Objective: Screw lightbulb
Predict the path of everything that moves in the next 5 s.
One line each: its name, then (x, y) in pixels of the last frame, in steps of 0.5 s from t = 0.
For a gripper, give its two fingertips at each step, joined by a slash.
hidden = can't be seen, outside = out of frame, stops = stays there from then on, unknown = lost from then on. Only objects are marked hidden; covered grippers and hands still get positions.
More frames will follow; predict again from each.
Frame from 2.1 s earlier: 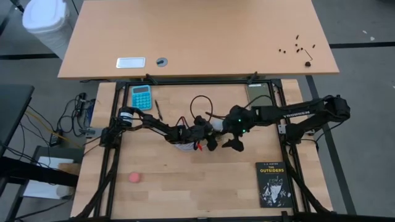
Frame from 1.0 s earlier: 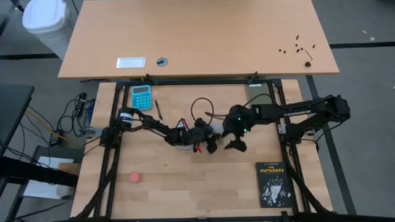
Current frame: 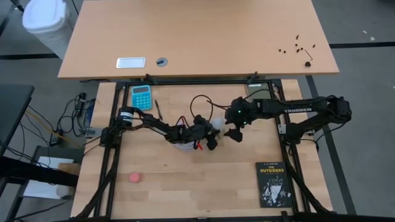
robot's left gripper: (216, 127)/(220, 132) (215, 127)/(220, 135) (214, 131)/(218, 140) (210, 135)/(214, 144) (202, 142)/(206, 152) (201, 145)/(205, 155) (203, 141)/(206, 151) (205, 147)/(207, 159) (208, 149)/(208, 159) (198, 142)/(199, 150) (195, 142)/(197, 148)
robot's right gripper: (224, 136)/(225, 125) (224, 136)/(225, 125) (226, 136)/(227, 126) (225, 135)/(227, 124) (226, 135)/(227, 124) (229, 135)/(231, 126) (222, 130)/(228, 121) (219, 124)/(226, 118) (217, 136)/(224, 129) (212, 135)/(216, 129) (200, 130)/(205, 123)

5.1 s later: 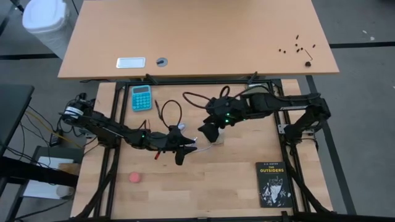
robot's left gripper: (195, 142)/(197, 148) (193, 144)/(195, 150) (192, 143)/(195, 148) (200, 136)/(204, 140) (200, 133)/(203, 139) (213, 133)/(217, 141) (216, 126)/(221, 134) (216, 128)/(220, 134) (216, 128)/(220, 134) (216, 128)/(220, 134) (215, 124)/(221, 130)
robot's right gripper: (199, 130)/(204, 122) (215, 130)/(221, 123) (227, 123)/(234, 114) (233, 102)/(238, 93) (234, 108)/(238, 99) (233, 110)/(236, 101) (234, 118)/(236, 109) (233, 124)/(235, 115) (232, 124)/(233, 115) (230, 130)/(234, 120) (226, 131)/(230, 119)

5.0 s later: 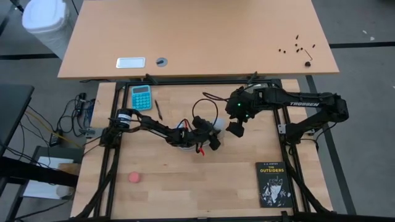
robot's left gripper: (215, 124)/(221, 130) (214, 126)/(221, 135) (203, 133)/(210, 140) (191, 129)/(198, 136) (198, 127)/(203, 135) (201, 128)/(206, 136) (204, 128)/(209, 136) (204, 129)/(209, 137) (204, 130)/(208, 138) (206, 133)/(210, 141) (207, 134)/(211, 142)
robot's right gripper: (226, 131)/(230, 119) (230, 131)/(233, 120) (231, 131)/(234, 120) (231, 131)/(234, 120) (231, 129)/(235, 117) (232, 126)/(236, 115) (232, 126)/(236, 115) (233, 125)/(237, 114) (234, 122)/(238, 112) (230, 116)/(234, 107) (229, 121)/(234, 111)

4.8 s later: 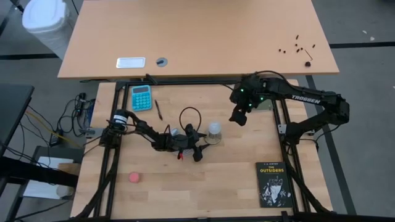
robot's left gripper: (207, 135)/(210, 144) (211, 130)/(215, 139) (215, 131)/(219, 139) stops
robot's right gripper: (229, 121)/(233, 111) (229, 121)/(233, 111) (229, 121)/(233, 112) (229, 138)/(230, 125) (220, 138)/(222, 124) (215, 138)/(217, 124) (213, 139)/(216, 126) (212, 137)/(215, 124) (212, 137)/(215, 126) (212, 137)/(213, 127) (215, 141)/(212, 131)

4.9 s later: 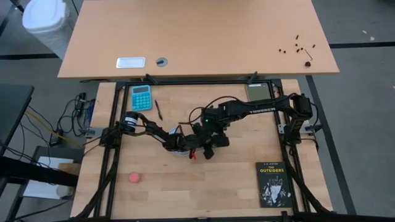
robot's right gripper: (214, 140)/(212, 131) (218, 141)/(212, 133) (218, 138)/(211, 130) (223, 138)/(215, 124) (220, 140)/(222, 126) (213, 137)/(221, 124) (211, 139)/(219, 127) (210, 139)/(217, 127) (210, 139)/(216, 127) (211, 139)/(214, 131) (212, 139)/(214, 131)

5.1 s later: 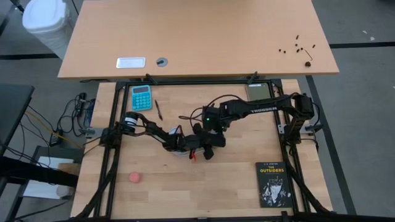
robot's right gripper: (213, 140)/(213, 131) (217, 142)/(212, 132) (217, 137)/(209, 130) (215, 138)/(207, 124) (224, 135)/(219, 120) (218, 141)/(225, 128) (214, 138)/(223, 125) (209, 136)/(218, 126) (210, 137)/(215, 130) (211, 139)/(215, 130) (214, 141)/(211, 131)

